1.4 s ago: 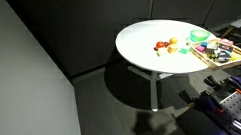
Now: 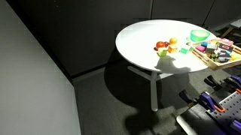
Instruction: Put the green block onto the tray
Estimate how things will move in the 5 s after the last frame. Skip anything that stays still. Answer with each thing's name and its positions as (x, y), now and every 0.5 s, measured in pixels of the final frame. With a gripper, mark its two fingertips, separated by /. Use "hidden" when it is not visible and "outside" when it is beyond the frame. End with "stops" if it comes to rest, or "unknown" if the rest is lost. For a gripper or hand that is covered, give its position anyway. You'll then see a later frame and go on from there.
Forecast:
gripper: outside outside outside outside/(199, 1) outside/(199, 1) (209, 0)/(197, 1) (204, 7)/(192, 9) (201, 16)/(190, 18) (201, 23)/(191, 26) (199, 28)/(189, 31) (197, 30)/(188, 34)

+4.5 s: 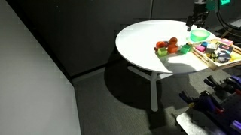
green block: (185, 50) (185, 50) (185, 50) (185, 50) (185, 50) (185, 50) (185, 50) (185, 50) (187, 47) (189, 43) (193, 40)
gripper: (199, 28)/(189, 31) (197, 30)/(188, 34) (197, 32)/(188, 35) (193, 38)/(185, 41) (188, 41)/(181, 45) (187, 42)/(182, 47) (187, 44)/(183, 49) (186, 46)/(182, 50) (186, 45)/(183, 48) (189, 40)/(185, 43) (195, 38)/(190, 40)

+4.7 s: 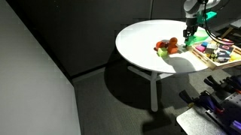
green block: (190, 41) (196, 40) (201, 39) (204, 39) (207, 40) (207, 42) stops
gripper: (191, 38)/(187, 41) (198, 37)/(193, 40) (202, 37)/(197, 39) (206, 37)/(201, 39) (209, 38)/(203, 40) (211, 40)/(204, 42) (212, 38)/(202, 41) (210, 36)/(200, 39) (205, 33)/(196, 36) (201, 30)/(193, 33) (200, 27)/(192, 31)

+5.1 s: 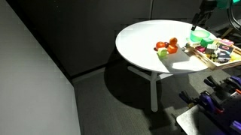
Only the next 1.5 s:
gripper: (201, 27)/(193, 30) (205, 25)/(195, 28) (205, 24)/(194, 26) (204, 22)/(194, 25)

